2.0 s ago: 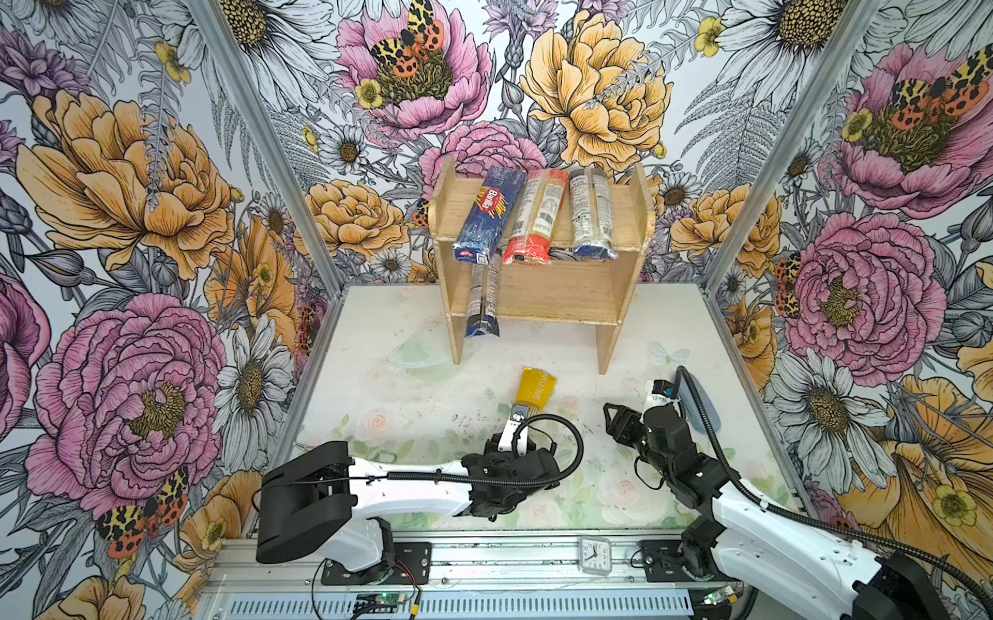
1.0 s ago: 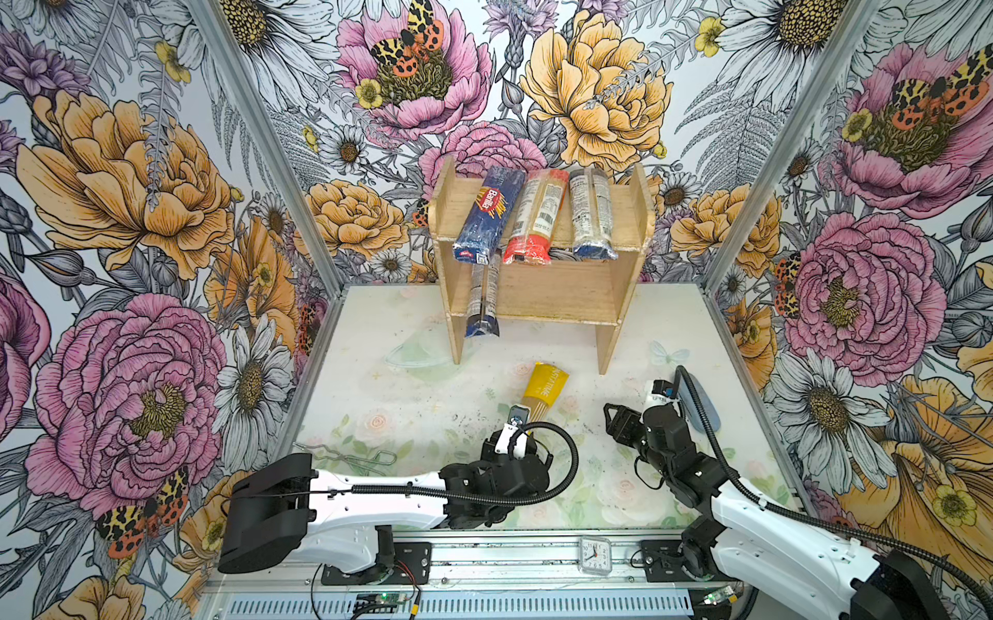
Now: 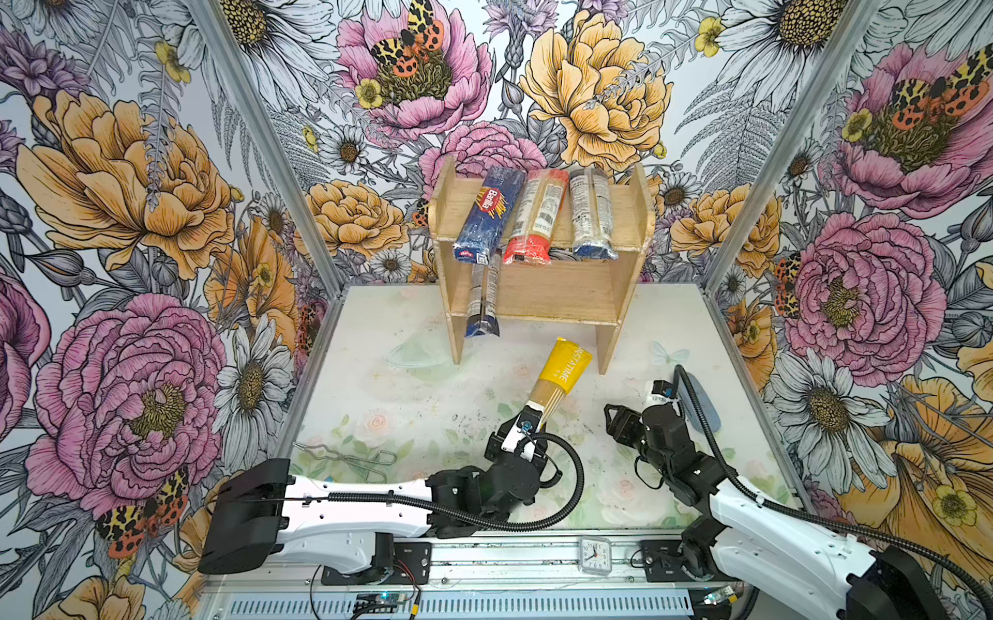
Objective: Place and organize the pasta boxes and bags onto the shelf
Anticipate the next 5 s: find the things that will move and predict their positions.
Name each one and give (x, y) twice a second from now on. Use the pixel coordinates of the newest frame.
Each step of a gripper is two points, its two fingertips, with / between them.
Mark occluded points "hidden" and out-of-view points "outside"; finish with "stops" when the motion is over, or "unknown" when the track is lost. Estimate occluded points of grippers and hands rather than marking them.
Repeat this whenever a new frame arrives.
yellow spaghetti bag: (549, 389) (556, 383) (563, 378) (570, 364) (573, 338) (575, 319) (576, 302) (566, 299) (564, 302) (566, 297) (565, 289)
robot's left gripper: (524, 412)/(544, 421) (529, 405)/(549, 415) (535, 402)/(555, 413) (541, 389)/(561, 401) (547, 367)/(567, 376) (551, 345)/(572, 352) (565, 336)/(585, 340) (561, 330)/(579, 334) (555, 326)/(573, 331) (555, 316)/(573, 321) (558, 316)/(575, 320)

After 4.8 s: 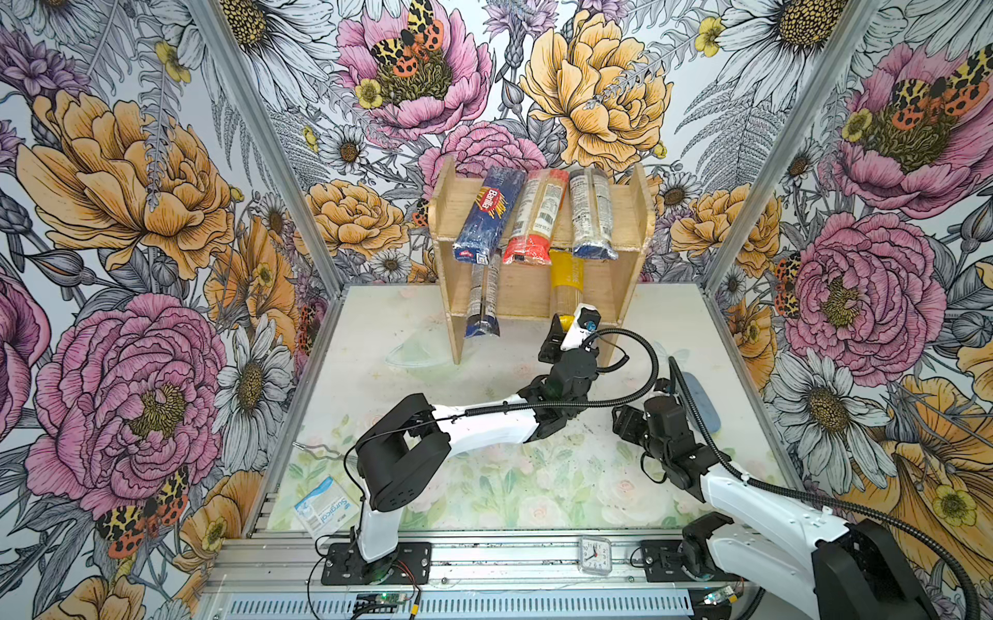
robot's left gripper: (558, 314)/(576, 318) (555, 312)/(573, 316) (558, 307)/(575, 311) (555, 308)/(572, 311) (555, 308)/(572, 311) (552, 308)/(576, 312) (549, 303)/(583, 306) (547, 303)/(585, 307) stops

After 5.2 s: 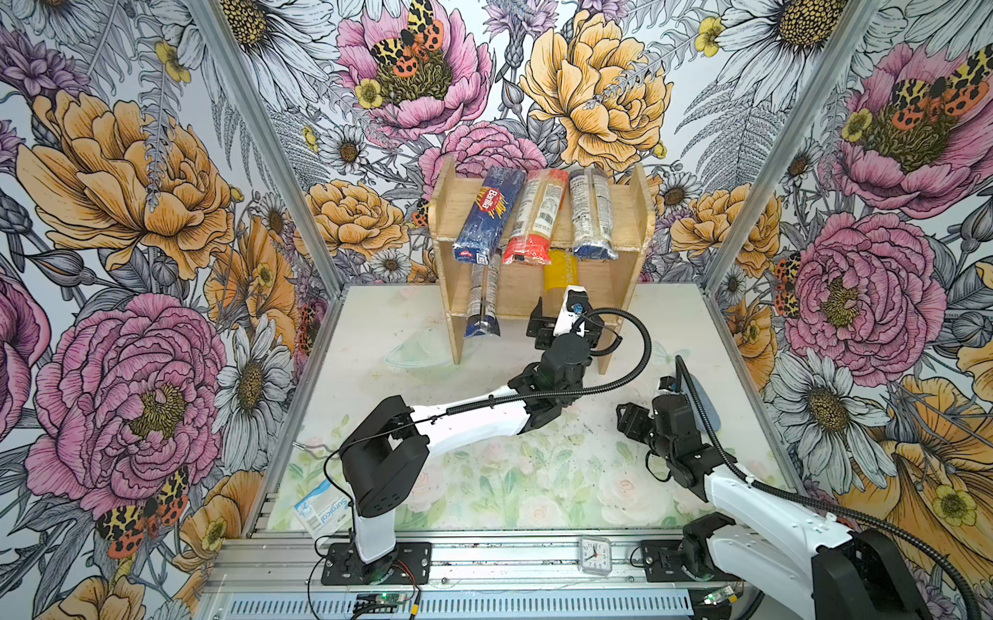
robot's left gripper: (543, 298)/(587, 304) (534, 300)/(581, 306) (525, 319)/(572, 329) (506, 340)/(553, 351) (502, 355)/(547, 368) (496, 362)/(540, 376) (495, 370)/(537, 384) (464, 363)/(507, 374) (451, 369)/(491, 378) (431, 364)/(473, 370) (407, 357)/(450, 359)
robot's right gripper: (618, 408)/(642, 417) (618, 407)/(641, 417) (617, 403)/(639, 413) (615, 404)/(636, 413) (612, 406)/(633, 415) (598, 406)/(620, 410) (596, 401)/(619, 401) (595, 391)/(620, 386) (599, 387)/(625, 381) (603, 387)/(629, 380) (619, 374)/(646, 371)

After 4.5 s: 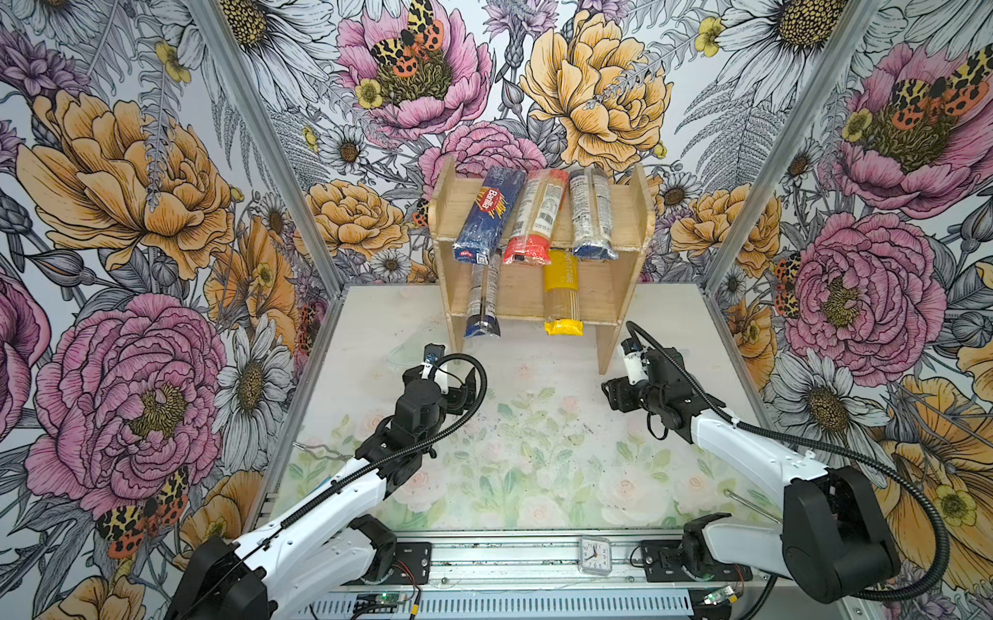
robot's left gripper: (431, 364)/(474, 370) (407, 357)/(450, 359) (380, 357)/(422, 354) (365, 363)/(405, 357) (362, 365)/(400, 356) (363, 372)/(401, 364) (365, 366)/(403, 360) (378, 359)/(416, 356) stops
robot's right gripper: (603, 387)/(629, 380) (619, 374)/(646, 371) (635, 365)/(662, 364) (636, 358)/(662, 358) (637, 350)/(663, 349) (637, 360)/(663, 359) (641, 357)/(667, 357) (645, 358)/(673, 359) stops

